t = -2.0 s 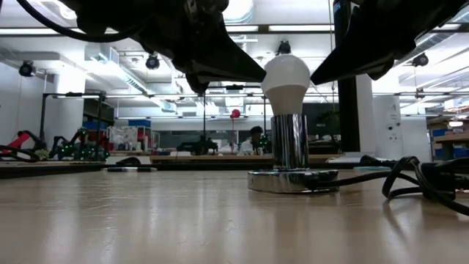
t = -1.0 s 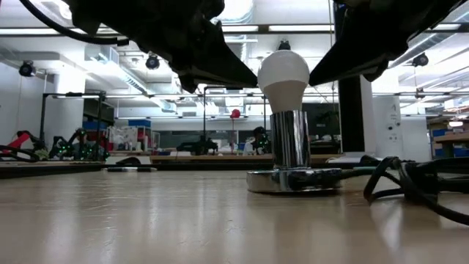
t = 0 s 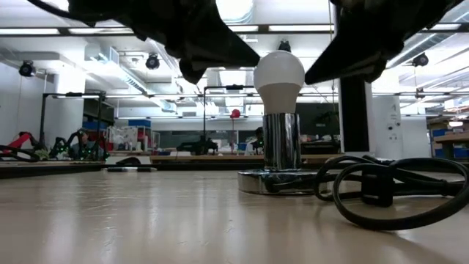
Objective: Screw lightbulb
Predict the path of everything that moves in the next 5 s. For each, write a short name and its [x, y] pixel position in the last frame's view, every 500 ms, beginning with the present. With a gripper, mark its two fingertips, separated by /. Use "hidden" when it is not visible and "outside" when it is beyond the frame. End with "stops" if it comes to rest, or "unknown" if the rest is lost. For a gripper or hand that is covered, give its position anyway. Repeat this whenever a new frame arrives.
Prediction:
white light bulb: [279, 84] [278, 85] [278, 86] [279, 86] [279, 86] [279, 86] [279, 87] [279, 88] [279, 89] [279, 92] [275, 96]
black power cord: [383, 190] [383, 190] [374, 191] [372, 191] [372, 191] [361, 192] [343, 194] [346, 200] [348, 205] [352, 207] [359, 210]
robot's left gripper: [258, 63]/[258, 63] [258, 66]/[258, 66] [257, 69]/[257, 69] [252, 64]/[252, 64] [255, 71]/[255, 71] [257, 73]/[257, 73] [256, 77]/[256, 77] [254, 79]/[254, 79] [250, 83]/[250, 83] [258, 86]/[258, 86] [250, 98]/[250, 98]
robot's right gripper: [307, 80]/[307, 80] [303, 73]/[303, 73] [303, 74]/[303, 74] [315, 80]/[315, 80] [304, 78]/[304, 78] [304, 76]/[304, 76] [304, 73]/[304, 73] [302, 72]/[302, 72] [302, 69]/[302, 69] [297, 82]/[297, 82] [309, 100]/[309, 100]

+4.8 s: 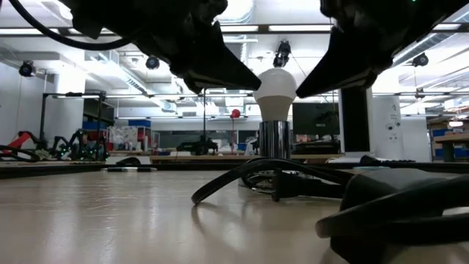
white light bulb: [275, 96] [275, 96] [277, 95] [285, 91] [291, 89] stops
chrome lamp base: [276, 158] [276, 158] [278, 158] [288, 158] [293, 158] [294, 158] [297, 158] [293, 158] stops
black power cord: [359, 210] [359, 210] [360, 210] [377, 189] [374, 184] [373, 184] [371, 185] [381, 183] stops
robot's left gripper: [260, 85]/[260, 85] [246, 100]/[246, 100] [257, 95]/[257, 95] [258, 92]/[258, 92] [254, 96]/[254, 96] [264, 84]/[264, 84] [274, 100]/[274, 100] [273, 99]/[273, 99] [260, 110]/[260, 110] [266, 45]/[266, 45] [269, 75]/[269, 75]
robot's right gripper: [299, 91]/[299, 91] [305, 89]/[305, 89] [302, 84]/[302, 84] [301, 94]/[301, 94] [327, 81]/[327, 81] [323, 72]/[323, 72] [316, 75]/[316, 75] [317, 86]/[317, 86] [314, 69]/[314, 69] [302, 43]/[302, 43] [298, 58]/[298, 58]

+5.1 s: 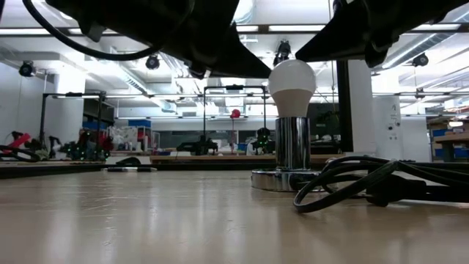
white light bulb: [292, 90] [291, 90] [290, 89] [291, 89] [291, 88] [291, 87] [292, 85] [296, 87] [292, 89] [277, 92] [278, 92]
chrome lamp base: [293, 158] [294, 158] [294, 158] [294, 158] [294, 158] [294, 158] [296, 158] [299, 158] [294, 158] [279, 158] [280, 158]
robot's left gripper: [269, 75]/[269, 75] [274, 72]/[274, 72] [262, 56]/[262, 56] [271, 77]/[271, 77] [276, 65]/[276, 65] [267, 61]/[267, 61] [273, 72]/[273, 72] [270, 69]/[270, 69] [274, 65]/[274, 65] [275, 53]/[275, 53] [266, 76]/[266, 76]
robot's right gripper: [299, 60]/[299, 60] [300, 67]/[300, 67] [304, 37]/[304, 37] [304, 61]/[304, 61] [304, 66]/[304, 66] [303, 45]/[303, 45] [300, 55]/[300, 55] [298, 48]/[298, 48] [304, 59]/[304, 59] [307, 56]/[307, 56] [298, 62]/[298, 62]

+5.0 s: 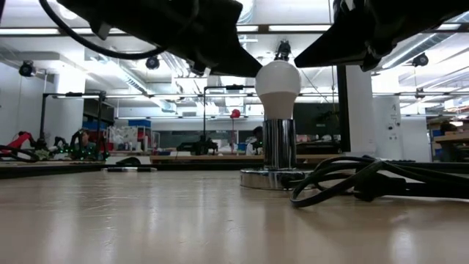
white light bulb: [278, 92] [280, 92] [291, 88] [292, 89] [288, 94] [288, 94] [287, 93] stops
chrome lamp base: [280, 158] [281, 158] [294, 158] [293, 158] [289, 158] [289, 158] [289, 158] [289, 158] [290, 158] [291, 158] [287, 158]
black power cord: [377, 180] [377, 180] [396, 183] [394, 183] [388, 181] stops
robot's left gripper: [266, 76]/[266, 76] [265, 75]/[265, 75] [263, 65]/[263, 65] [266, 84]/[266, 84] [273, 72]/[273, 72] [264, 78]/[264, 78] [274, 71]/[274, 71] [260, 73]/[260, 73] [269, 75]/[269, 75] [269, 66]/[269, 66] [267, 75]/[267, 75]
robot's right gripper: [298, 62]/[298, 62] [293, 67]/[293, 67] [295, 60]/[295, 60] [304, 56]/[304, 56] [308, 70]/[308, 70] [307, 64]/[307, 64] [308, 75]/[308, 75] [309, 58]/[309, 58] [301, 63]/[301, 63] [302, 56]/[302, 56] [298, 67]/[298, 67]

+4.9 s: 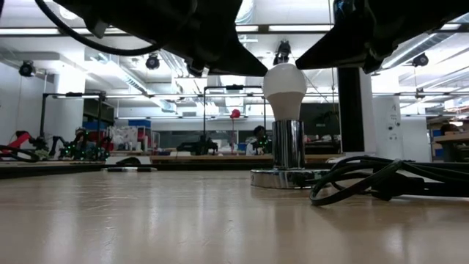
robot's left gripper: [265, 73]/[265, 73] [273, 64]/[273, 64] [256, 69]/[256, 69] [267, 72]/[267, 72] [272, 60]/[272, 60] [261, 77]/[261, 77] [270, 68]/[270, 68] [260, 76]/[260, 76] [274, 74]/[274, 74] [264, 81]/[264, 81] [276, 76]/[276, 76]
robot's right gripper: [299, 65]/[299, 65] [302, 73]/[302, 73] [301, 58]/[301, 58] [296, 66]/[296, 66] [298, 57]/[298, 57] [297, 58]/[297, 58] [297, 65]/[297, 65] [305, 44]/[305, 44] [304, 58]/[304, 58] [312, 46]/[312, 46] [316, 51]/[316, 51]

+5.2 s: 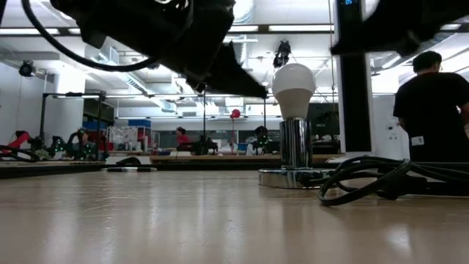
white light bulb: [294, 92] [294, 92] [295, 92] [299, 91] [299, 90] [297, 89] [238, 154] [175, 159] [167, 162] stops
chrome lamp base: [297, 157] [297, 157] [297, 157] [299, 157] [303, 157] [308, 157] stops
robot's left gripper: [270, 87]/[270, 87] [264, 101]/[264, 101] [263, 97]/[263, 97] [277, 80]/[277, 80] [277, 80]/[277, 80] [282, 73]/[282, 73] [275, 82]/[275, 82] [239, 122]/[239, 122] [210, 113]/[210, 113] outside [131, 27]/[131, 27]
robot's right gripper: [328, 47]/[328, 47] [352, 98]/[352, 98] [336, 82]/[340, 87] [323, 53]/[328, 60] [322, 53]/[322, 54] [321, 63]/[321, 63] [331, 66]/[331, 66] [339, 88]/[339, 88] [344, 60]/[344, 60] outside [373, 9]/[373, 9]

